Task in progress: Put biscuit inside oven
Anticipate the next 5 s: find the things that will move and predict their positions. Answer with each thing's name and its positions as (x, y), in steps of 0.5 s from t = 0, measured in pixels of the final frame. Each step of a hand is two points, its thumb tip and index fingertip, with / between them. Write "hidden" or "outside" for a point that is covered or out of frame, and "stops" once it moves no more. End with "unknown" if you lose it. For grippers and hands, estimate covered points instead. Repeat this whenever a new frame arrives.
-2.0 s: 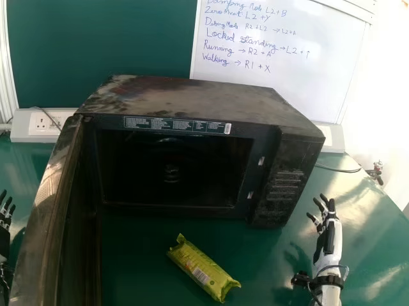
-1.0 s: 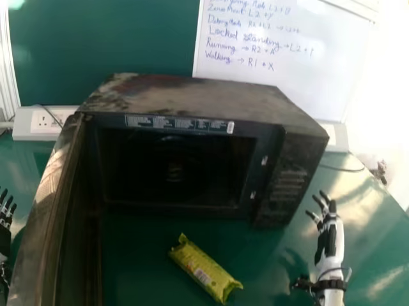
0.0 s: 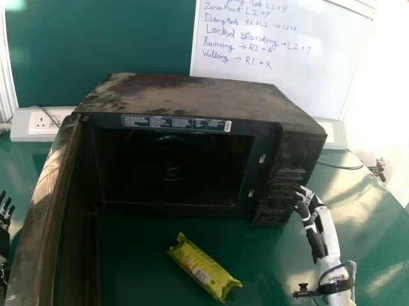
right robot hand: (300, 202)/(295, 185) (288, 207)/(286, 186) (268, 216)/(270, 193) (246, 234)/(251, 210) (228, 250)/(237, 220) (212, 261)/(226, 226) (199, 271)/(215, 231) (195, 279)/(209, 236) (197, 284)/(208, 239) (199, 285)/(212, 240) (203, 288)/(214, 244)

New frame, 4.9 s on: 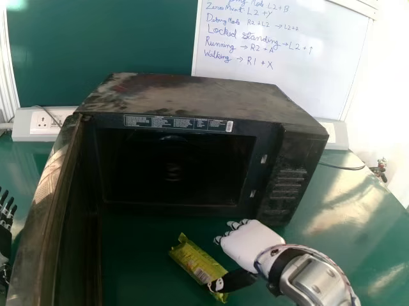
right robot hand: (203, 287)/(214, 243) (204, 292)/(212, 249) (199, 295)/(210, 252) (193, 291)/(207, 249) (189, 287)/(206, 247) (195, 279)/(208, 247) (197, 275)/(210, 248) (197, 275)/(210, 248) (194, 273)/(208, 247) (190, 269)/(206, 244) (195, 279)/(209, 247)

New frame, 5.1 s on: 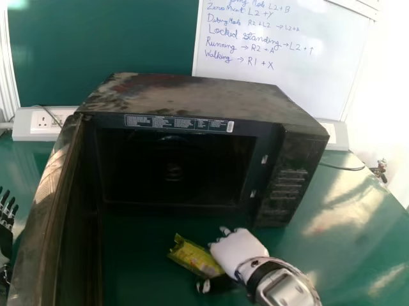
yellow-green biscuit packet: (206, 263) (204, 263) (204, 263) (203, 261) (203, 261) (205, 258) (207, 247) (207, 236) (202, 225) (198, 214) (190, 202)
right robot hand: (196, 282)/(210, 249) (187, 289)/(204, 248) (190, 275)/(204, 248) (190, 266)/(203, 247) (190, 266)/(203, 247) (190, 262)/(204, 243) (194, 252)/(207, 233) (194, 242)/(209, 220) (191, 232)/(205, 209) (188, 221)/(202, 198) (179, 206)/(196, 186)

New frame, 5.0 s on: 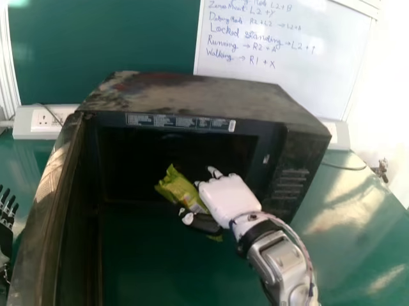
yellow-green biscuit packet: (190, 202) (187, 194) (187, 187) (183, 177) (179, 173) (174, 170) (175, 168) (176, 165) (177, 161) (175, 160) (174, 159)
right robot hand: (179, 206)/(196, 186) (176, 196)/(193, 178) (176, 189)/(194, 171) (173, 180)/(190, 161) (168, 174)/(185, 158) (162, 171)/(179, 155) (163, 170)/(180, 154) (165, 167)/(181, 151) (166, 165)/(182, 149) (165, 164)/(180, 147) (164, 164)/(179, 146)

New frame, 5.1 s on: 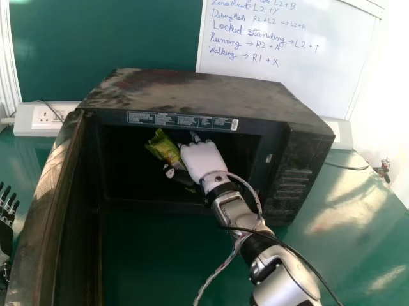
yellow-green biscuit packet: (174, 159) (174, 158) (173, 157) (162, 173) stops
right robot hand: (164, 164)/(179, 146) (164, 162)/(180, 145) (162, 160)/(178, 142) (150, 172)/(173, 144) (152, 177)/(174, 147) (153, 183)/(175, 151) (153, 199)/(178, 160) (163, 214)/(184, 170) (178, 222)/(199, 176) (206, 216)/(225, 177) (238, 207)/(254, 176)

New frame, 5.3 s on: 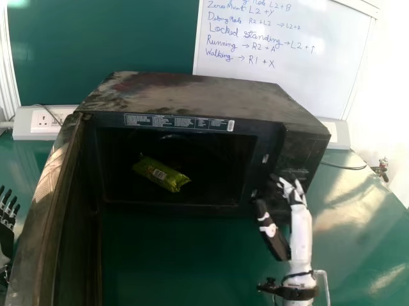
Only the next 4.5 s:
black microwave oven door: (63, 236) (63, 236) (63, 236) (63, 236) (63, 236) (63, 236) (63, 236) (86, 235) (126, 235) (158, 226)
left robot hand: (0, 228)/(3, 185) (0, 228)/(3, 186) (0, 226)/(5, 186) (0, 216)/(2, 176) (0, 215)/(3, 176) (0, 217)/(6, 177) (0, 219)/(12, 173) (0, 226)/(30, 178) (0, 236)/(57, 189) (0, 227)/(71, 192)
right robot hand: (258, 201)/(271, 176) (281, 199)/(293, 186) (294, 197)/(303, 187) (301, 193)/(310, 186) (302, 195)/(313, 188) (303, 198)/(314, 192) (308, 200)/(317, 198) (310, 202)/(318, 201) stops

